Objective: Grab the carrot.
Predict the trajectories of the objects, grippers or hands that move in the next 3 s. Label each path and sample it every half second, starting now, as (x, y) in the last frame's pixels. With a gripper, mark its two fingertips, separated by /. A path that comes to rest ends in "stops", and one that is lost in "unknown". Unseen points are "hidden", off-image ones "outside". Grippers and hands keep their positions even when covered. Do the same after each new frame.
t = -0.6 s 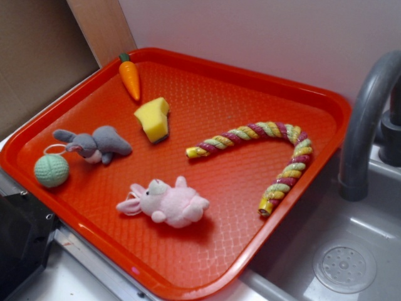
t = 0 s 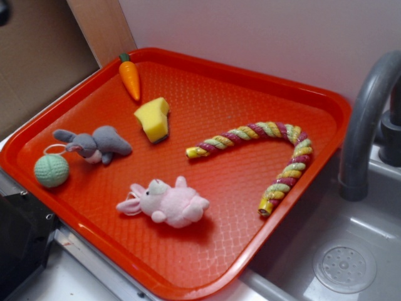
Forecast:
orange toy carrot: (130, 77) (130, 77) (130, 77) (123, 78) (112, 78) (88, 33) (74, 6)
robot's right gripper: outside/(6, 17) (31, 11)/(78, 7) (83, 44)/(127, 38) (117, 81)/(154, 73) (116, 73)/(143, 70) (89, 25)/(111, 31) outside/(111, 0)

